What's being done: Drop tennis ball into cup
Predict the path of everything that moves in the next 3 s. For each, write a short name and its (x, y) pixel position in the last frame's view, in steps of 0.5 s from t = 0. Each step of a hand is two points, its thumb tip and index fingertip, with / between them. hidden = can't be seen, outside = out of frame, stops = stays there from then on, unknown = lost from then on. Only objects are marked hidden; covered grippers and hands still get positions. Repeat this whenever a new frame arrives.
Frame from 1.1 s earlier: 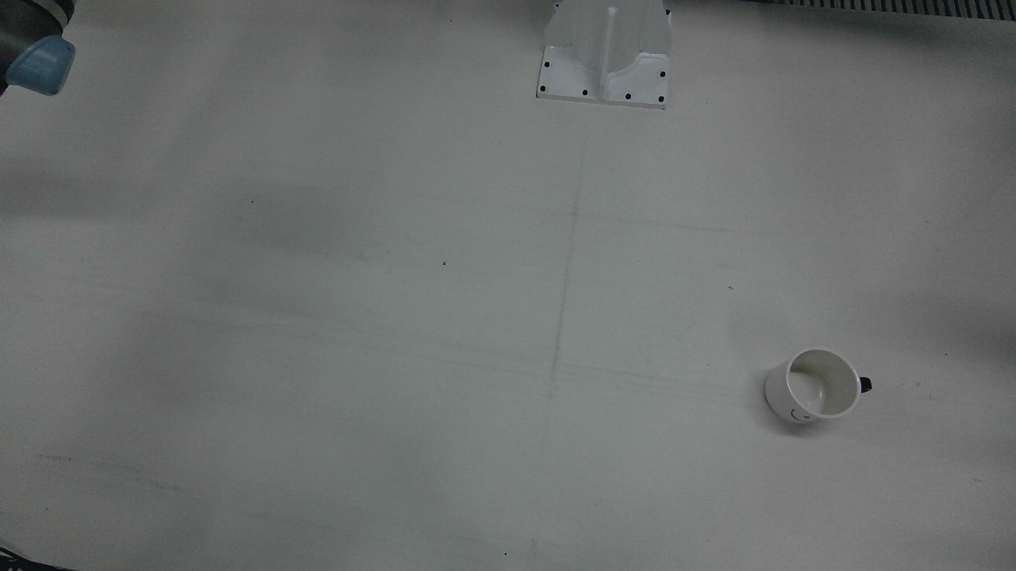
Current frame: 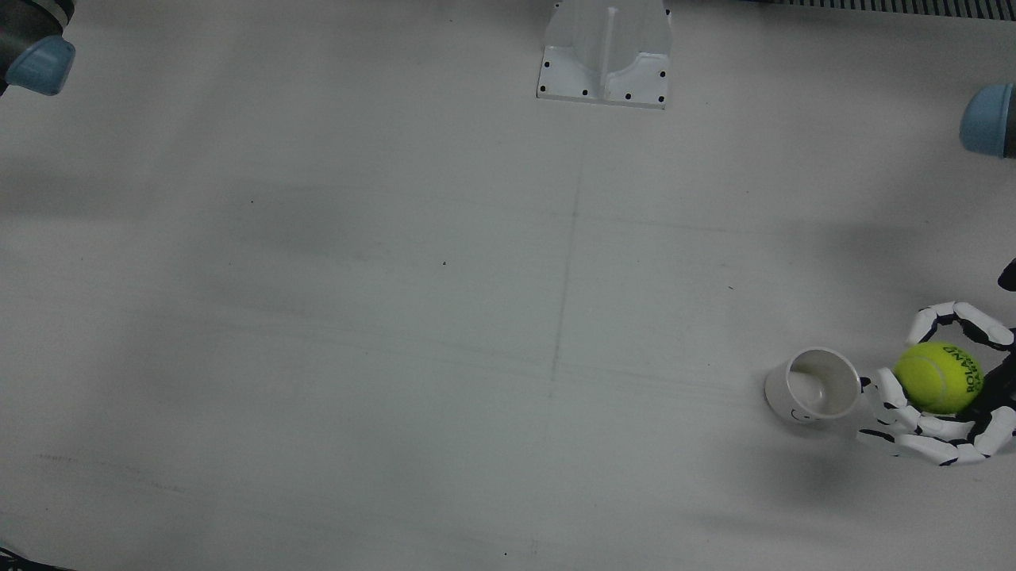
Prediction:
yellow tennis ball: (938, 377) (920, 369) (900, 363) (860, 374) (819, 386) (806, 391) (806, 392)
white robot hand: (911, 341)/(884, 373) (886, 335)/(870, 363) (867, 331)/(859, 357) (904, 346)/(884, 399) (942, 360)/(910, 440) outside outside

